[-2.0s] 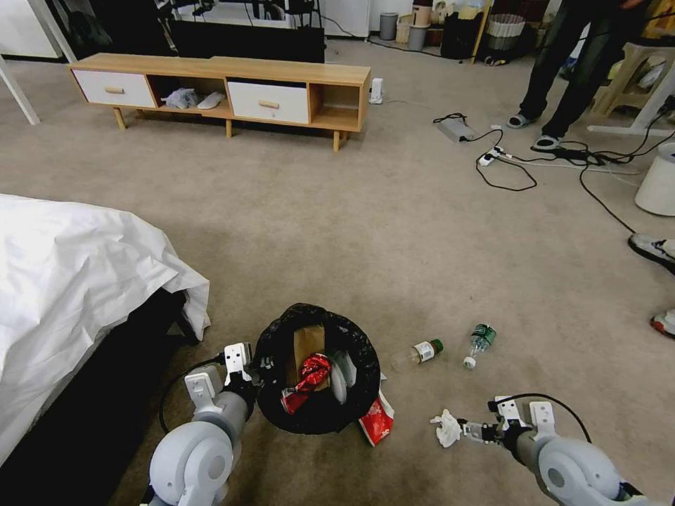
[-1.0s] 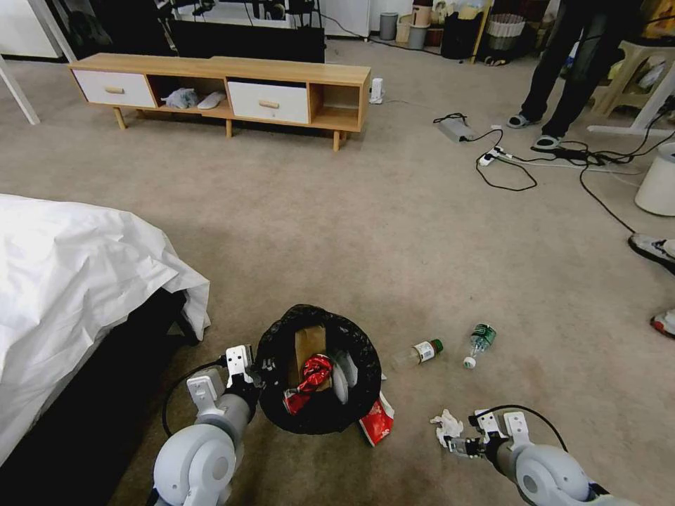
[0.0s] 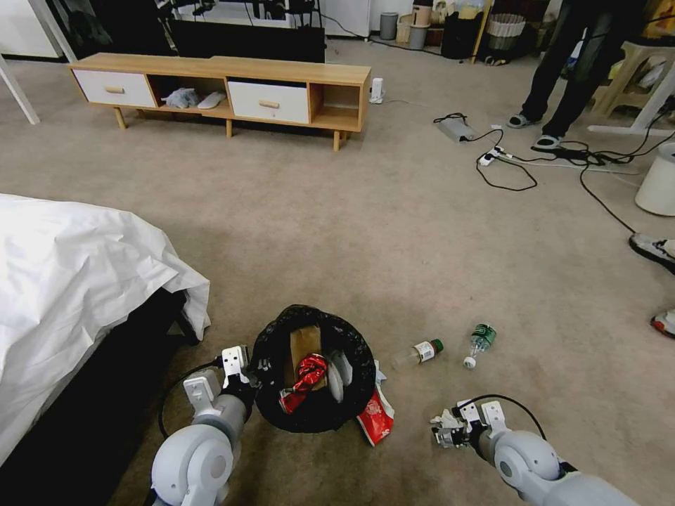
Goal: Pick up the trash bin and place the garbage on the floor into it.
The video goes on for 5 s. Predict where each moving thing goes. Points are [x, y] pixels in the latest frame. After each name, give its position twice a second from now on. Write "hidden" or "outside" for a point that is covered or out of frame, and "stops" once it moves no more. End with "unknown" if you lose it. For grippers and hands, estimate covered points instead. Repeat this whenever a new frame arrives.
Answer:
crumpled white tissue: [447, 428] [447, 428] [449, 429] [459, 432] [452, 432] [452, 432] [452, 432] [453, 429] [453, 426] [457, 420] [472, 396]
robot's right gripper: [453, 426] [457, 433] [464, 429] [484, 433] [475, 429] [469, 429] [464, 433] [460, 432] [453, 425] [460, 424] [478, 404]

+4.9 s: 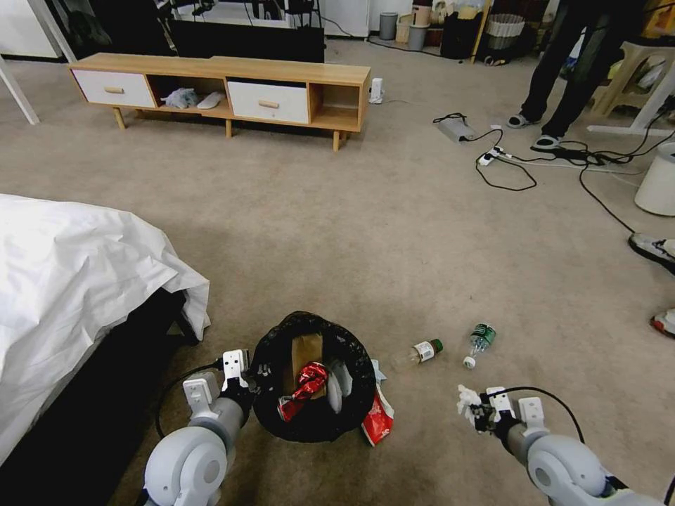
trash bin with black liner: [313, 377] [315, 378] [315, 378] [315, 378] [317, 383] [325, 383] [341, 382] [358, 381] [372, 384] [377, 390] [381, 393]
crumpled white tissue: [469, 403] [481, 370] [455, 348] [432, 329] [422, 320] [409, 316] [394, 335] [380, 356] [378, 366] [384, 369] [391, 367]
robot's left gripper: [268, 361] [270, 361] [271, 359] [269, 359] [272, 365] [279, 362] [295, 361] [312, 358] [327, 359] [330, 363] [332, 365]
robot's right gripper: [474, 408] [488, 375] [463, 342] [438, 333] [430, 322] [417, 315] [402, 339] [390, 358] [389, 367] [393, 372] [398, 371]

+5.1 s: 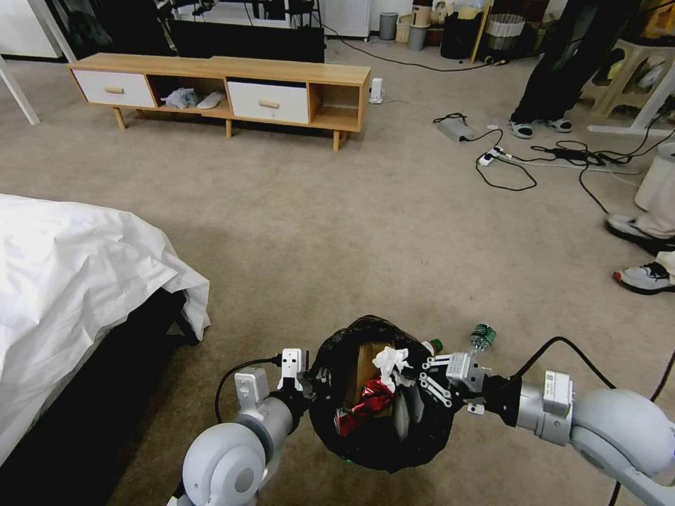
trash bin with black liner: [382, 393] [380, 392] [379, 391] [380, 389] [382, 387] [380, 389] [374, 388] [359, 383] [335, 381] [324, 385] [311, 387]
crumpled white tissue: [392, 367] [395, 368] [397, 371] [393, 379] [381, 409] [376, 423] [371, 421] [358, 415] [336, 412] [326, 415] [315, 416]
robot's left gripper: [331, 365] [331, 366] [330, 363] [331, 362] [331, 364] [331, 365] [327, 366] [313, 361] [286, 364] [276, 374] [263, 377]
robot's right gripper: [400, 369] [409, 361] [407, 374] [403, 378] [406, 377] [410, 371] [407, 370] [420, 350] [445, 324] [453, 330] [448, 343]

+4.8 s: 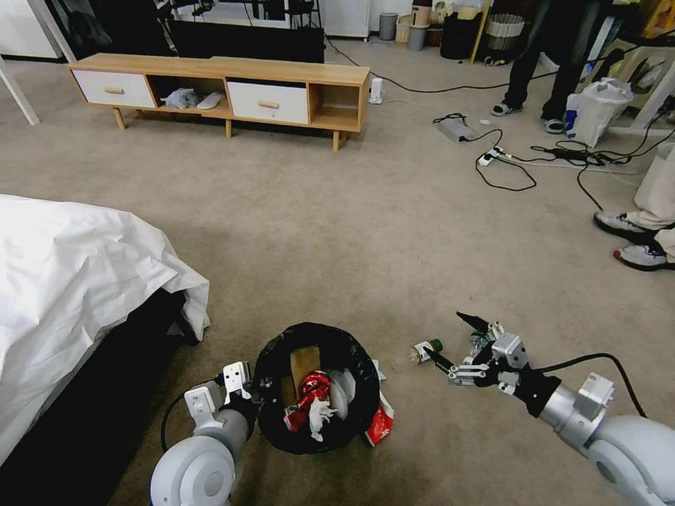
trash bin with black liner: [317, 389] [303, 385] [291, 378] [285, 377] [280, 376] [280, 374] [280, 369] stops
crumpled white tissue: [321, 417] [308, 414] [296, 406] [290, 405] [287, 403] [287, 400] [288, 395] stops
robot's left gripper: [269, 377] [255, 376] [243, 370] [234, 370] [232, 370] [233, 368] [235, 363] stops
robot's right gripper: [451, 337] [447, 349] [430, 362] [414, 369] [413, 376] [407, 386] [402, 394] [380, 402] stops

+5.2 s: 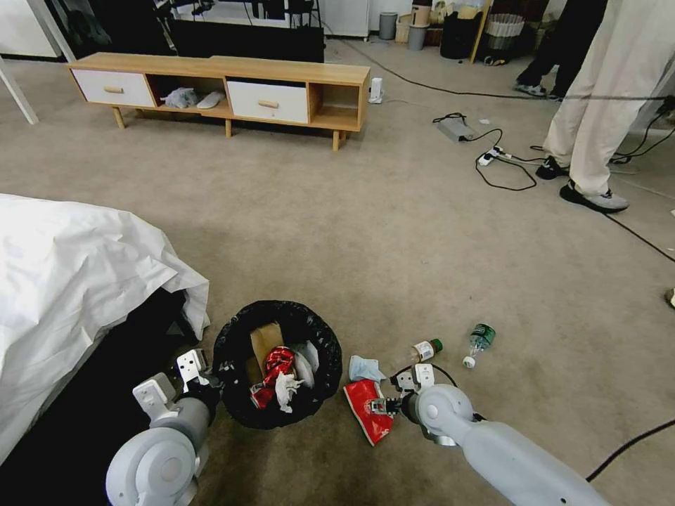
trash bin with black liner: [277, 365] [280, 365] [281, 367] [281, 367] [278, 366] [278, 366] [280, 366] [286, 367] [291, 369] [296, 368] [300, 369]
crumpled white tissue: [287, 391] [290, 391] [290, 393] [290, 393] [288, 392] [287, 392] [289, 393] [295, 394] [300, 395] [304, 396] [306, 397]
red paper bag: [370, 411] [370, 411] [371, 411] [373, 411] [373, 411] [378, 411] [385, 411] [394, 412] [400, 409] [418, 396] [453, 374]
robot's left gripper: [231, 361] [233, 362] [234, 363] [234, 364] [232, 363] [230, 363] [233, 363] [240, 364] [245, 364] [251, 362] [253, 361]
robot's right gripper: [389, 403] [399, 404] [399, 400] [398, 397] [389, 392] [384, 394] [387, 394] [403, 397] [408, 393] [422, 382] [462, 363]

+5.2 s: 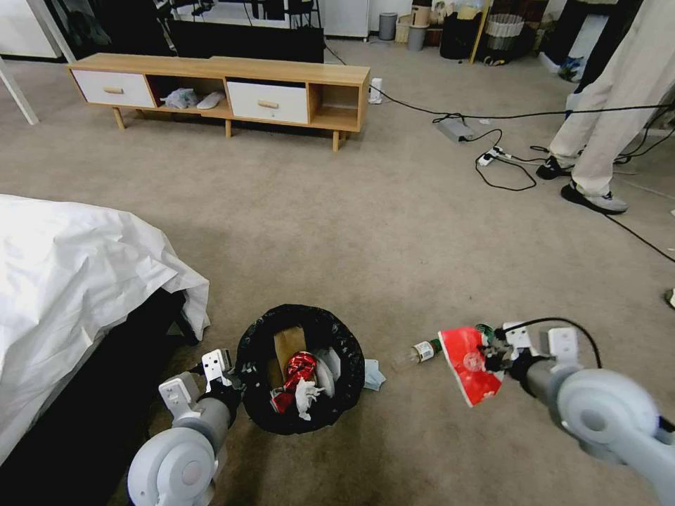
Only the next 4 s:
trash bin with black liner: [301, 369] [312, 374] [323, 378] [335, 382] [346, 386] [357, 389] [367, 391] stops
crumpled white tissue: [307, 397] [317, 403] [327, 408] [337, 413] [347, 418] [357, 421] [366, 426] stops
red paper bag: [471, 365] [454, 316] [428, 290] [391, 306] [369, 328] [359, 347] [358, 362] [360, 372] [364, 379]
robot's left gripper: [253, 362] [262, 363] [275, 366] [284, 366] [295, 369] [305, 372] [317, 375] [319, 373] [318, 367]
robot's right gripper: [482, 350] [482, 288] [447, 272] [417, 286] [395, 309] [382, 329] [377, 350] [380, 362] [380, 368]

